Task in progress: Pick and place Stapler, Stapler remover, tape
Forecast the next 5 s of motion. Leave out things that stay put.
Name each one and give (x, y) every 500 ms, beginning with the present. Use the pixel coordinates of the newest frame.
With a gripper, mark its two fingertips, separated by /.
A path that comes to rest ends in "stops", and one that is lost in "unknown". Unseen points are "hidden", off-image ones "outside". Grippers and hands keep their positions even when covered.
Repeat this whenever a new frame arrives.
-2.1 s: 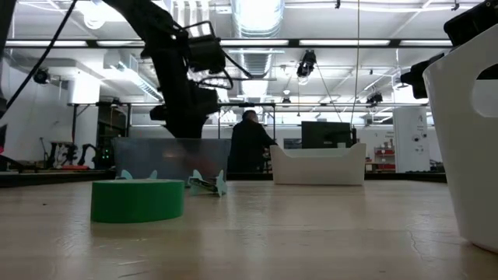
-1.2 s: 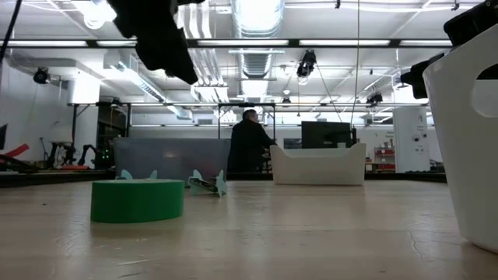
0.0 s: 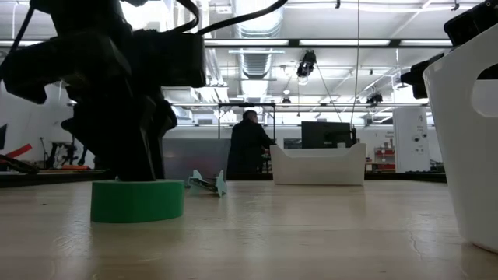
green tape roll: (137, 201) (143, 195) (166, 81) (173, 53) (163, 111) (156, 153) (153, 170) stops
robot's left gripper: (169, 203)/(161, 208) (174, 197)/(171, 198) (181, 83)/(180, 83) (176, 50)/(178, 51) (163, 108)/(164, 109) (162, 146)/(164, 148) (168, 140)/(171, 142) (153, 92)/(153, 85) (21, 71)/(6, 51) outside outside

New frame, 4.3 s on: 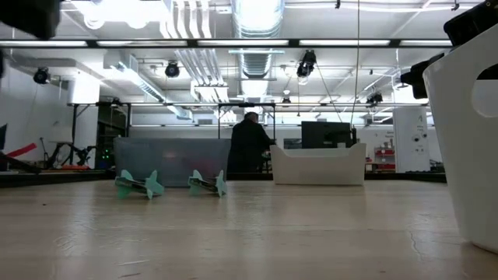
blue tape roll: hidden hidden hidden hidden (111, 111) (157, 100) (159, 143) (150, 162) (153, 166) stops
robot's left gripper: outside outside outside outside (137, 94)/(139, 94) (153, 110)/(157, 109) (157, 142)/(160, 142) (149, 152)/(151, 152) (159, 142)/(165, 140) (224, 70)/(228, 59) (218, 118)/(224, 112)

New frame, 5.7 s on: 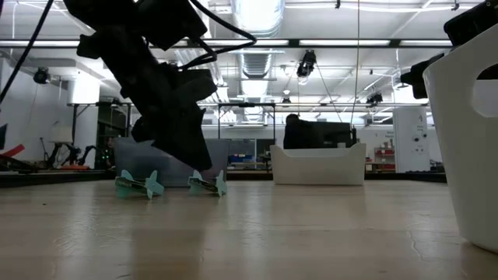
mint green staple remover: (207, 184) (207, 184) (207, 184) (207, 184) (207, 184) (207, 184) (207, 184) (207, 184) (207, 184) (208, 184) (226, 172)
robot's left gripper: (209, 171)/(215, 169) (202, 174)/(208, 172) (207, 155)/(212, 152) (176, 159)/(183, 156) (174, 167)/(181, 167) (178, 166)/(185, 167) (184, 167)/(191, 167) (209, 156)/(218, 153) (203, 170)/(212, 166) (203, 179)/(208, 177) (206, 176)/(207, 176)

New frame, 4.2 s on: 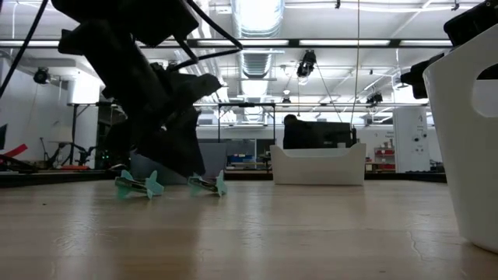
mint green staple remover: (207, 184) (209, 184) (237, 165) (278, 112) (300, 89) (334, 84) (347, 88) (343, 96) stops
robot's left gripper: (200, 178)/(209, 174) (205, 177)/(207, 177) (224, 163)/(224, 163) (274, 103)/(274, 103) (288, 81)/(288, 81) (328, 82)/(328, 82) (334, 84)/(334, 84) (329, 92)/(329, 92) (331, 90)/(331, 90) (334, 85)/(334, 85) (334, 85)/(335, 85)
robot's right gripper: (403, 80)/(403, 80) (403, 80)/(403, 80) (403, 80)/(403, 80) (402, 80)/(402, 80) (401, 39)/(401, 40) (411, 27)/(411, 27) (397, 11)/(384, 25) (378, 31)/(353, 47) (365, 66)/(349, 73) (360, 78)/(345, 83) (354, 93)/(348, 94)

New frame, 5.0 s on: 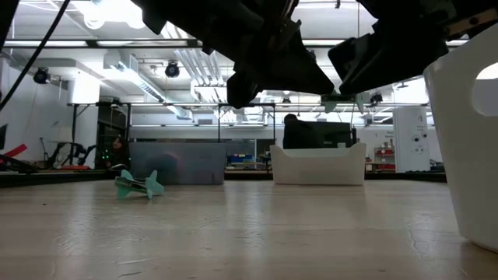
mint green staple remover: (345, 98) (364, 103) hidden hidden hidden hidden hidden hidden hidden hidden hidden
robot's left gripper: (334, 85)/(335, 85) (335, 83)/(335, 83) (330, 92)/(331, 90) (323, 103)/(326, 101) (317, 112)/(323, 106) (306, 122)/(314, 114) (193, 167)/(199, 169) (147, 158)/(154, 160) (137, 162)/(144, 157) (133, 175)/(140, 168) (130, 183)/(138, 177)
robot's right gripper: (354, 93)/(348, 94) (353, 93)/(353, 93) outside outside outside outside outside outside outside outside outside

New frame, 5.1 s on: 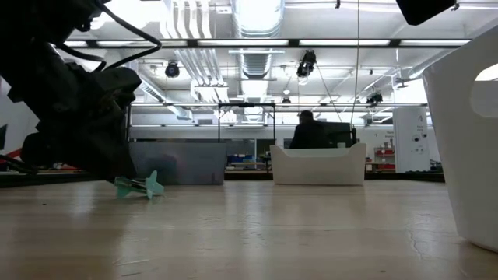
mint green staple remover: (139, 184) (170, 154) (200, 124) (256, 93) (312, 62) (327, 59) (325, 65) (325, 67) (327, 67) hidden hidden
robot's left gripper: (129, 185)/(137, 180) (139, 180)/(140, 180) (198, 120)/(198, 120) (254, 77)/(254, 77) (312, 51)/(313, 51) (322, 53)/(322, 53) (319, 58)/(320, 58) (319, 59)/(319, 59) (321, 55)/(322, 54) (313, 62)/(323, 50) (312, 64)/(324, 49)
robot's right gripper: outside outside outside outside outside (372, 3)/(344, 21) (348, 34)/(324, 44) (342, 53)/(331, 57) (335, 53)/(335, 53) (392, 2)/(392, 3) outside

